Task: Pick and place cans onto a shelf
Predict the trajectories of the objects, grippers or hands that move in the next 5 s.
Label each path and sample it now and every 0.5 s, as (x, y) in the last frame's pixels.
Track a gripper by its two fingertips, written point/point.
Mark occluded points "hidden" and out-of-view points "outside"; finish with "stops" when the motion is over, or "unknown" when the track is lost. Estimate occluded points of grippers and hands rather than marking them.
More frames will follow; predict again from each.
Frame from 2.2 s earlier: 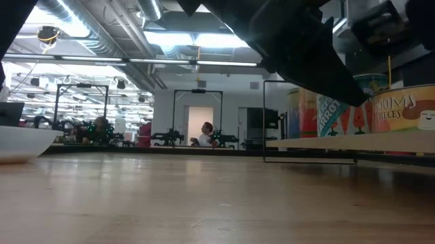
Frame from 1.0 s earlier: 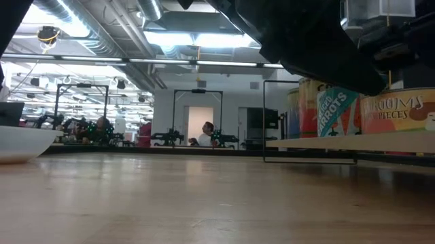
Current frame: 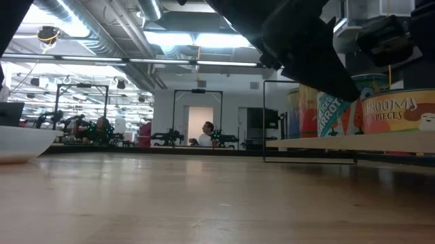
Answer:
robot's left gripper: (356, 94)/(356, 94) (372, 90)/(372, 90) (374, 88)/(375, 88) (361, 95)/(361, 95) (351, 100)/(351, 100) (371, 91)/(371, 91) (381, 82)/(382, 82) outside outside outside outside

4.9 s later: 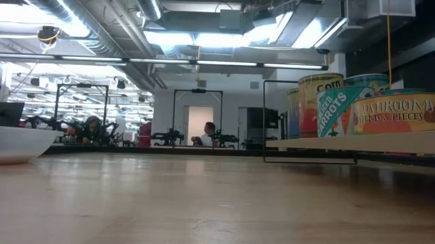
robot's left gripper: outside (92, 6)/(92, 6) (98, 30)/(98, 30) (111, 52)/(111, 52) (119, 59)/(119, 59) (122, 68)/(122, 67) stops
robot's right gripper: outside outside outside outside (384, 11)/(372, 18) (343, 62)/(340, 64) (340, 81)/(336, 83) (340, 82)/(336, 84) (340, 81)/(336, 83) (343, 66)/(339, 69) (345, 60)/(340, 63)

